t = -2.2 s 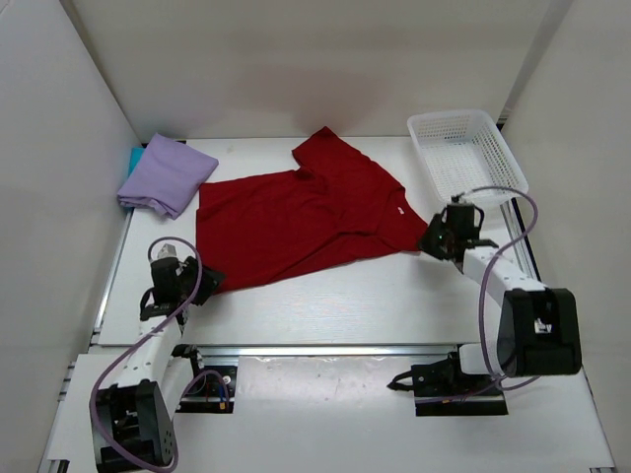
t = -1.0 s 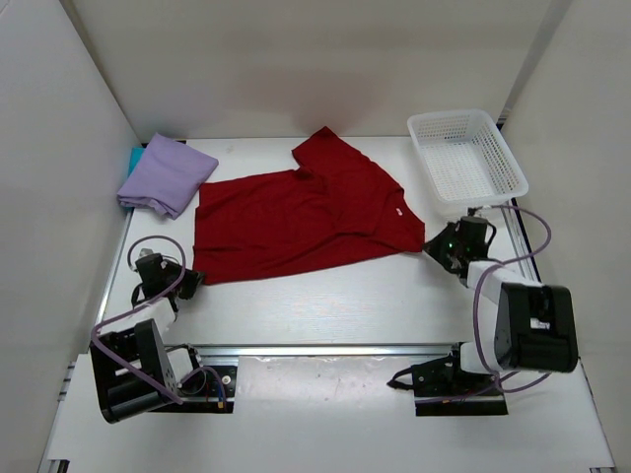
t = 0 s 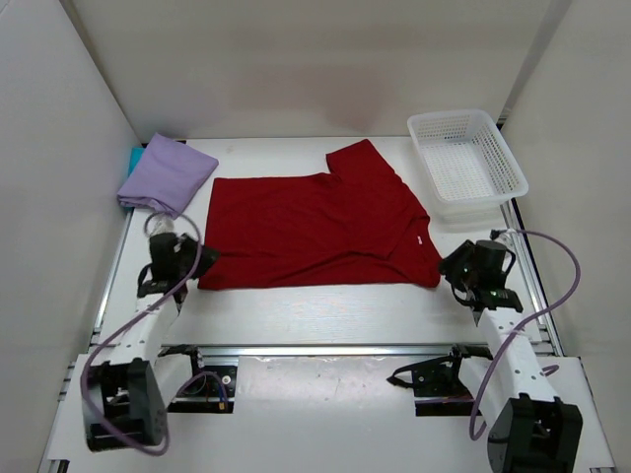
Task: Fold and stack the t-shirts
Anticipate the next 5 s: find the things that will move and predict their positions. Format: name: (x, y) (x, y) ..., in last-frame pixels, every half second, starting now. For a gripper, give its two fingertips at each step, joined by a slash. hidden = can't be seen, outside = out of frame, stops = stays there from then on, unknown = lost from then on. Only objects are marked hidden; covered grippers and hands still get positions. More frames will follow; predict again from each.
robot's left gripper: (215, 255)/(218, 252) (267, 260)/(271, 258) (260, 260)/(264, 258) (260, 261)/(263, 259) (258, 260)/(261, 259) (273, 263)/(277, 261) (288, 271)/(291, 270) (287, 269)/(290, 268) (286, 268)/(290, 267) (283, 267)/(287, 265) (247, 250)/(253, 247)
robot's right gripper: (439, 263)/(448, 270) (384, 250)/(397, 254) (381, 251)/(387, 253) (370, 218)/(372, 219) (358, 211)/(362, 211) (391, 210)/(399, 212) (402, 207)/(414, 210) (405, 213)/(413, 215) (405, 205)/(407, 206) (398, 194)/(401, 195) (397, 194)/(411, 197)

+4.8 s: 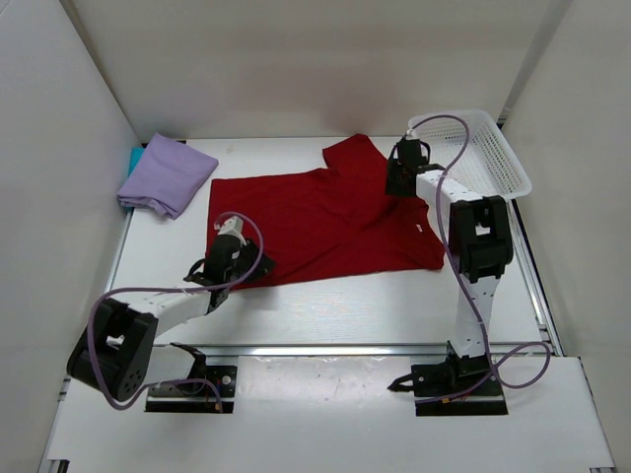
robot's left gripper: (269, 263)/(273, 261) (215, 250)/(223, 244) (206, 261)/(211, 257) (212, 259)/(212, 259) (192, 262)/(192, 262) (259, 245)/(262, 244) (335, 276)/(338, 276) (340, 270)/(343, 270) (346, 270)/(349, 270) (340, 273)/(342, 273) (339, 275)/(341, 275)
robot's right gripper: (392, 192)/(406, 193) (387, 244)/(397, 247) (385, 247)/(395, 250) (387, 243)/(397, 247) (410, 244)/(421, 249) (413, 251)/(423, 256) (417, 250)/(420, 251) (414, 244)/(425, 250) (418, 260)/(421, 262) (417, 239)/(419, 240) (414, 232)/(420, 234)

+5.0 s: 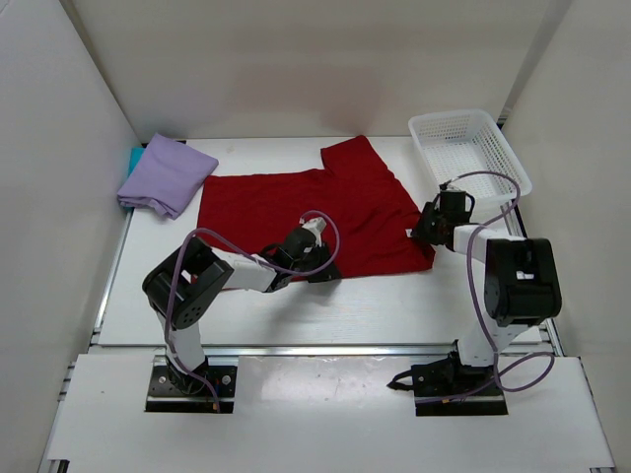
red t-shirt: (314, 220) (314, 220) (315, 223) (317, 230) (322, 234) (327, 237) stops
robot's left gripper: (339, 275)/(341, 275) (330, 268)/(332, 267) (325, 269)/(328, 268) (325, 284)/(329, 284) (311, 285)/(317, 285) (294, 264)/(301, 263) (288, 273)/(294, 272) (290, 272)/(296, 271) (290, 274)/(297, 272) (283, 266)/(289, 264) (294, 267)/(300, 266)
robot's right gripper: (414, 232)/(420, 234) (412, 233)/(415, 234) (417, 259)/(420, 260) (395, 256)/(398, 257) (397, 280)/(399, 281) (386, 245)/(389, 245) (361, 235)/(371, 236) (365, 235)/(372, 235) (363, 234)/(366, 234) (354, 232)/(369, 232) (380, 269)/(383, 269)

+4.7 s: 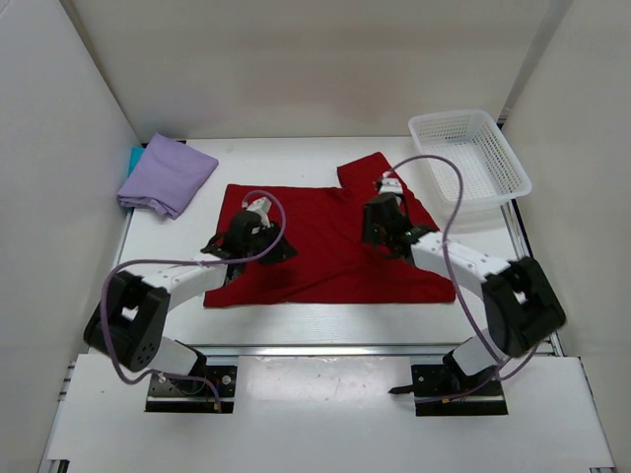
red t-shirt: (331, 239) (329, 240) (325, 249) (321, 255) stops
robot's left gripper: (290, 254)/(296, 253) (291, 272)/(297, 271) (274, 268)/(281, 266) (219, 193)/(224, 189) (213, 197)/(220, 194) (213, 200)/(221, 196) (224, 201)/(224, 201) (219, 205)/(219, 205) (227, 196)/(227, 196) stops
robot's right gripper: (364, 231)/(376, 231) (380, 276)/(382, 276) (376, 267)/(383, 268) (359, 276)/(361, 276) (358, 274)/(361, 274) (356, 274)/(361, 274) (349, 266)/(358, 266) (358, 199)/(370, 201) (369, 156)/(381, 158) (373, 163)/(386, 166) (371, 163)/(376, 165)

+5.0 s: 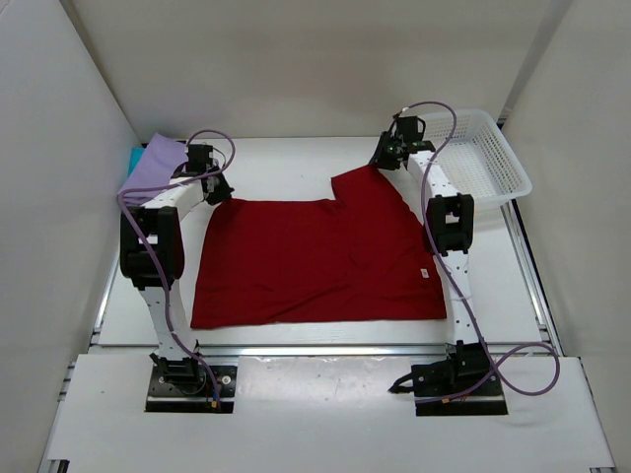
red t-shirt: (321, 255) (321, 254) (321, 257) (321, 266) (320, 274) stops
robot's left gripper: (229, 197)/(229, 197) (227, 198)/(227, 198) (216, 200)/(216, 200) (209, 208)/(209, 208) (203, 234)/(203, 234) (193, 260)/(196, 256) (260, 244)/(262, 243) (271, 264)/(273, 263) (276, 265)/(277, 265) (275, 261)/(276, 260) (268, 256)/(269, 256)
robot's right gripper: (371, 163)/(376, 165) (378, 157)/(380, 157) (404, 163)/(407, 164) (411, 216)/(414, 217) (422, 243)/(424, 244) (419, 281)/(425, 284) (389, 255)/(393, 256) (366, 248)/(383, 247) (365, 258)/(368, 258) (361, 285)/(364, 285) (379, 267)/(384, 267)

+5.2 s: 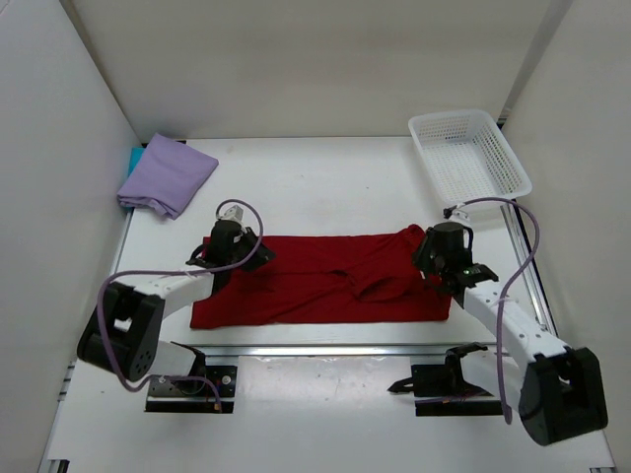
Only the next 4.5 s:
red t-shirt: (320, 279) (320, 279) (320, 279) (320, 279) (320, 279) (321, 278) (322, 278) (322, 278) (301, 239) (303, 226)
robot's left gripper: (273, 255)/(274, 254) (278, 256)/(279, 256) (277, 253)/(278, 253) (284, 248)/(285, 248) (264, 242)/(265, 241) (246, 245)/(247, 244) (240, 244)/(241, 242) (286, 237)/(288, 235) (285, 261)/(287, 260) (270, 264)/(273, 263)
robot's right gripper: (412, 255)/(417, 257) (387, 270)/(389, 270) (369, 305)/(372, 305) (407, 247)/(416, 250) (407, 229)/(415, 232) (424, 234)/(427, 235) (426, 234)/(435, 238) (388, 250)/(391, 250) (349, 194)/(351, 195) (320, 143)/(330, 143)

